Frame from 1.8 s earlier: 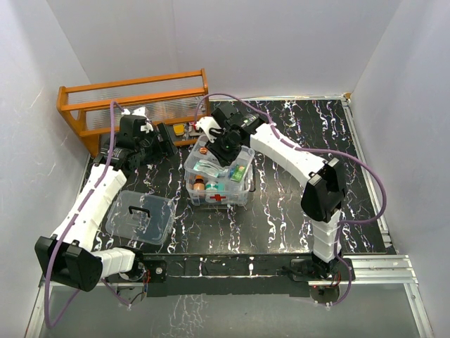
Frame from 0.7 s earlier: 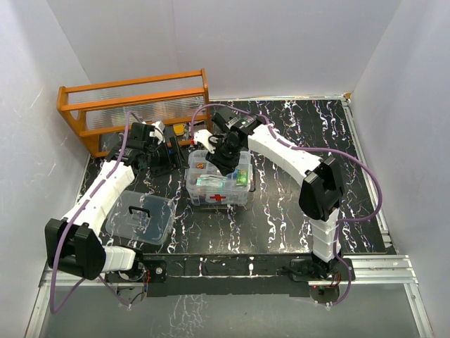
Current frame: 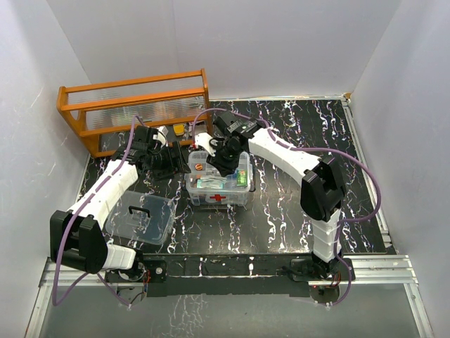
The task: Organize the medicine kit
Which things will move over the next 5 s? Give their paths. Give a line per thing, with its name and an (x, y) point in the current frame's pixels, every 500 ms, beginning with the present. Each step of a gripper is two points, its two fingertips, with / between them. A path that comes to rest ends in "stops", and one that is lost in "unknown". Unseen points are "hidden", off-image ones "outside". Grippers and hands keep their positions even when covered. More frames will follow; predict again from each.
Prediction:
clear lid with black handle: (141, 217) (141, 217) (141, 217) (141, 217) (143, 216) (146, 211) (149, 187) (169, 164) (189, 148) (205, 143) (215, 150)
robot's left gripper: (175, 175)/(189, 170) (175, 175)/(189, 170) (161, 171)/(178, 165) (132, 203)/(148, 190) (136, 212)/(143, 204) (139, 208)/(139, 208) (130, 179)/(130, 178) (159, 156)/(159, 156) (179, 142)/(179, 142) (198, 140)/(198, 141) (211, 149)/(211, 149)
robot's right gripper: (221, 174)/(222, 171) (222, 174)/(223, 170) (223, 166)/(228, 153) (225, 163)/(233, 155) (226, 169)/(233, 163) (228, 169)/(234, 164) (226, 159)/(235, 154) (232, 145)/(243, 142) (245, 137)/(258, 134) (260, 130)/(274, 130) (246, 141)/(257, 142)

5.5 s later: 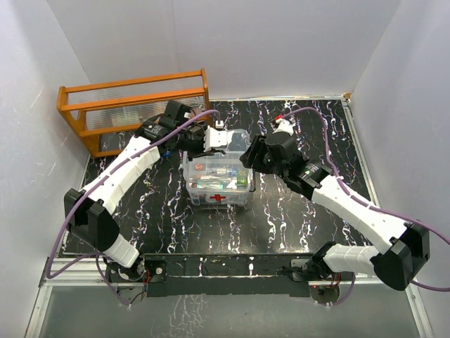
clear lid with black handle: (217, 156) (217, 166) (217, 169) stops
robot's left gripper: (214, 153)/(214, 153) (217, 161)/(217, 161) (219, 164)/(219, 165) (221, 151)/(223, 162) (179, 130)/(202, 140) (174, 167)/(190, 165) (183, 171)/(191, 169) (178, 171)/(193, 169) (177, 160)/(196, 162) (185, 157)/(203, 162) (185, 155)/(204, 161)
robot's right gripper: (242, 157)/(252, 159) (246, 164)/(254, 167) (249, 169)/(257, 171) (251, 172)/(258, 174) (247, 167)/(258, 170) (249, 168)/(253, 169) (247, 168)/(249, 169) (248, 162)/(255, 164) (246, 163)/(260, 169) (249, 169)/(257, 179) (247, 168)/(251, 178)

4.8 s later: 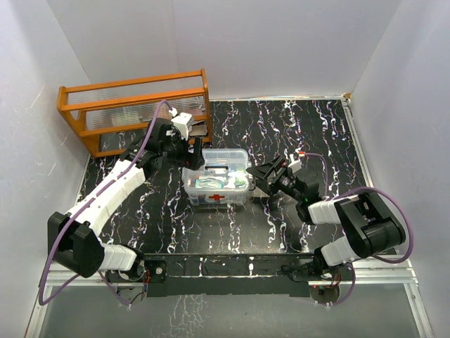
robot's left gripper: (185, 155)/(204, 161) (183, 154)/(202, 160) (174, 155)/(194, 157) (177, 166)/(192, 166) (179, 166)/(193, 166) stops
robot's right gripper: (247, 170)/(253, 180) (246, 165)/(252, 173) (246, 164)/(252, 170) (242, 166)/(249, 170) (241, 166)/(248, 169) (242, 164)/(250, 166) (242, 162)/(251, 165) (246, 161)/(250, 163) (249, 164)/(250, 164) (245, 165)/(251, 167) (246, 165)/(246, 165)

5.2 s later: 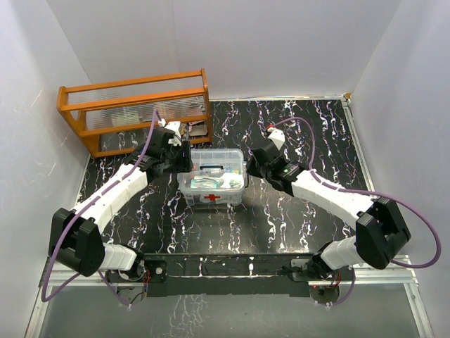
clear inner tray with supplies: (212, 173) (212, 173) (208, 174) (207, 175) (206, 175) (206, 175) (206, 175) (207, 176) (215, 179) (229, 185) (229, 185)
clear lid with black handle: (212, 170) (211, 170) (207, 172) (207, 173) (206, 173) (205, 173) (205, 173) (206, 173) (215, 177) (229, 184) (229, 184)
clear medicine box with red cross: (212, 180) (212, 180) (208, 181) (207, 182) (206, 182) (206, 182) (206, 182) (207, 183) (215, 186) (228, 192) (228, 192)
robot's left gripper: (181, 166)/(193, 166) (181, 164)/(191, 164) (181, 163)/(190, 163) (181, 163)/(189, 162) (181, 162)/(189, 162) (181, 162)/(188, 162) (181, 162)/(189, 161) (181, 162)/(189, 161) (188, 164)/(196, 163) (202, 170)/(208, 167) (189, 176)/(203, 172)
robot's right gripper: (246, 165)/(246, 165) (244, 167)/(247, 169) (241, 171)/(245, 174) (240, 173)/(242, 174) (237, 173)/(242, 176) (235, 175)/(240, 178) (237, 176)/(240, 177) (237, 174)/(238, 175) (228, 158)/(238, 160) (222, 167)/(234, 166) (210, 178)/(218, 175)

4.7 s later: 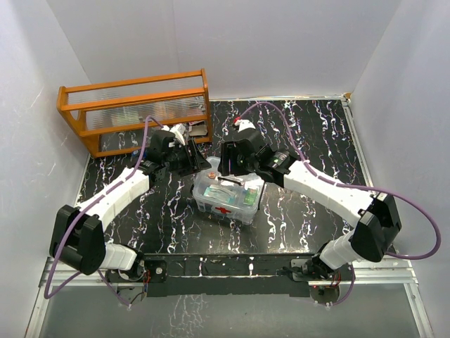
robot's left gripper: (201, 170)/(209, 167) (179, 178)/(196, 172) (175, 180)/(194, 173) (180, 181)/(191, 168) (186, 182)/(195, 170) (194, 188)/(199, 175) (194, 187)/(198, 177) (193, 188)/(197, 181) (193, 186)/(196, 181) (193, 180)/(197, 177) (195, 180)/(198, 178)
robot's right gripper: (220, 168)/(231, 167) (210, 183)/(217, 180) (218, 178)/(227, 176) (213, 172)/(222, 170) (204, 175)/(215, 170) (204, 176)/(214, 171) (205, 175)/(213, 172) (205, 172)/(212, 171) stops

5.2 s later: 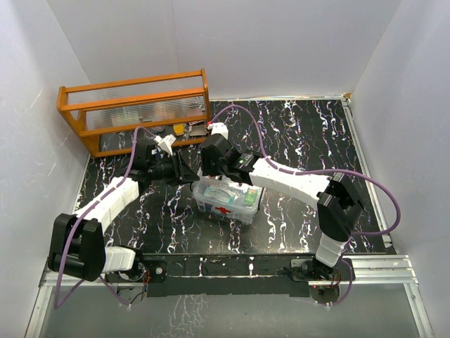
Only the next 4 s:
clear inner tray with supplies: (229, 185) (229, 185) (229, 185) (229, 185) (229, 185) (229, 183) (226, 175) stops
clear lid with black handle: (229, 184) (229, 184) (229, 184) (229, 184) (229, 184) (229, 182) (226, 174) stops
clear medicine box with red cross: (228, 192) (228, 192) (228, 192) (228, 192) (228, 192) (228, 190) (226, 182) stops
robot's left gripper: (196, 179)/(199, 178) (196, 178)/(200, 177) (199, 176)/(199, 176) (195, 171)/(204, 171) (194, 172)/(207, 171) (198, 176)/(207, 174) (189, 174)/(205, 171) (164, 155)/(188, 155) (126, 159)/(153, 157)
robot's right gripper: (204, 169)/(210, 168) (204, 168)/(210, 168) (204, 167)/(209, 166) (219, 166)/(227, 166) (253, 175)/(270, 180) (255, 173)/(262, 176) (248, 157)/(255, 158) (268, 151)/(292, 153) (310, 154)/(339, 160)

